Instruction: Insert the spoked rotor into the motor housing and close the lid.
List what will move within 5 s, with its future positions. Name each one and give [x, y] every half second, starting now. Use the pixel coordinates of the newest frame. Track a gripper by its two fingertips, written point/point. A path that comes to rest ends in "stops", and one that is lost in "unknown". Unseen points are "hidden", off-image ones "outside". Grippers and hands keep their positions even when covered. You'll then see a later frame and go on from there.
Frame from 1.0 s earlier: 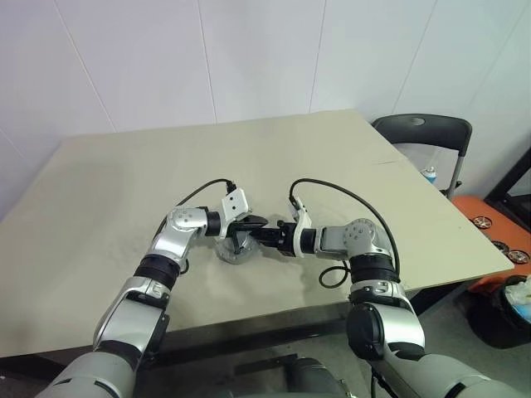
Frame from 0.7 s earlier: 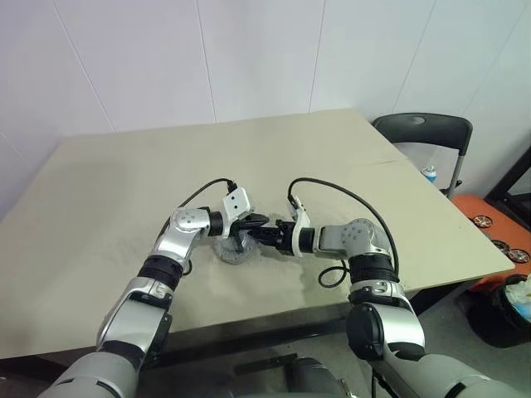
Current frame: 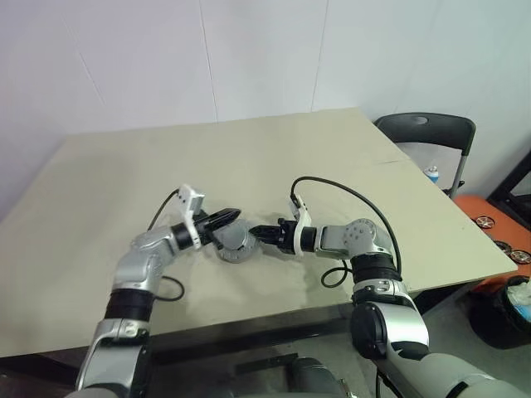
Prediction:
grey motor housing with lid: [236, 241] [246, 235] [253, 231] [258, 209] [258, 192] [255, 192] [251, 194] [251, 194] [254, 195] [247, 195] [210, 192]
left gripper: [241, 211]/[236, 216] [206, 198]/[202, 204] [212, 203]/[209, 208] [219, 204]/[216, 209] [230, 197]/[227, 205] [238, 200]/[234, 208] [253, 197]/[248, 206] [252, 189]/[248, 200] [253, 185]/[249, 198] [242, 184]/[240, 196] [204, 179]/[204, 192]
right gripper: [249, 231]/[254, 236] [256, 221]/[261, 227] [265, 218]/[270, 224] [273, 198]/[276, 205] [272, 183]/[275, 191] [270, 183]/[273, 191] [266, 185]/[270, 193] [266, 184]/[270, 193] [265, 180]/[270, 193] [262, 176]/[268, 196] [260, 178]/[266, 196]

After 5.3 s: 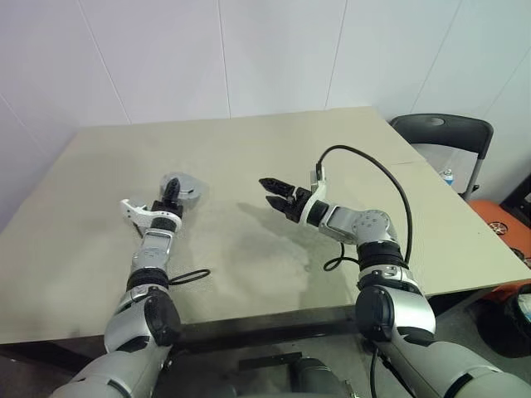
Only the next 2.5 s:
grey motor housing with lid: [181, 191] [168, 201] [162, 207] [152, 211] [164, 207] hidden
left gripper: [175, 177]/[176, 190] [164, 189]/[164, 201] [158, 187]/[159, 206] [130, 203]/[135, 213] [139, 190]/[168, 183] [192, 183]/[217, 195]
right gripper: [259, 180]/[265, 197] [261, 183]/[268, 200] [259, 185]/[266, 201] [261, 190]/[269, 205] [267, 196]/[271, 202] [290, 174]/[269, 187]

